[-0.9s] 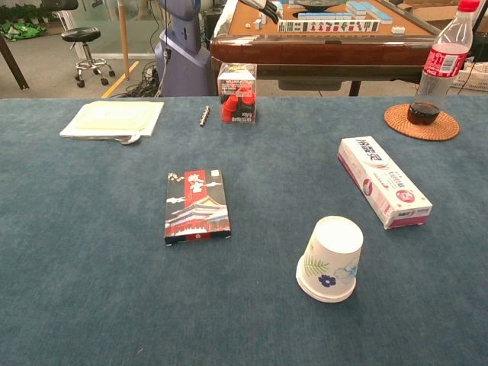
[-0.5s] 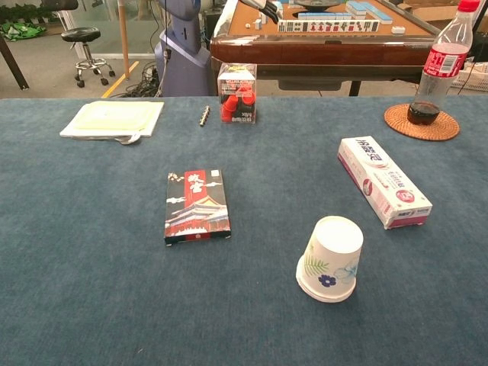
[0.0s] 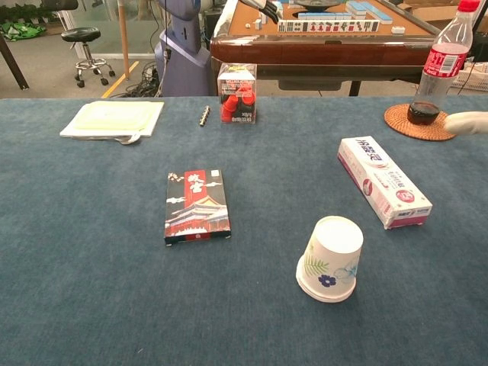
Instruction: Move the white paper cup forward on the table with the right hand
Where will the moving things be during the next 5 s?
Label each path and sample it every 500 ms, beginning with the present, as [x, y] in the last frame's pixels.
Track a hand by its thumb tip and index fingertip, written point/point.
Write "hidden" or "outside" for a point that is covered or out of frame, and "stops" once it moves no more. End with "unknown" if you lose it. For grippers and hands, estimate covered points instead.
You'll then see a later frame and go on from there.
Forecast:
white paper cup with floral print: [329, 259] [329, 259] [329, 259] [329, 259] [319, 243] [308, 224] [299, 207] [288, 194] [284, 188] stops
right robot hand: [486, 242]/[447, 126] [406, 276]/[338, 163] [360, 282]/[289, 179] [342, 284]/[275, 190] [332, 271]/[276, 182] [320, 249]/[272, 163] [314, 227]/[275, 146] [306, 210]/[276, 134] [317, 195]/[288, 118] [361, 184]/[326, 100] outside

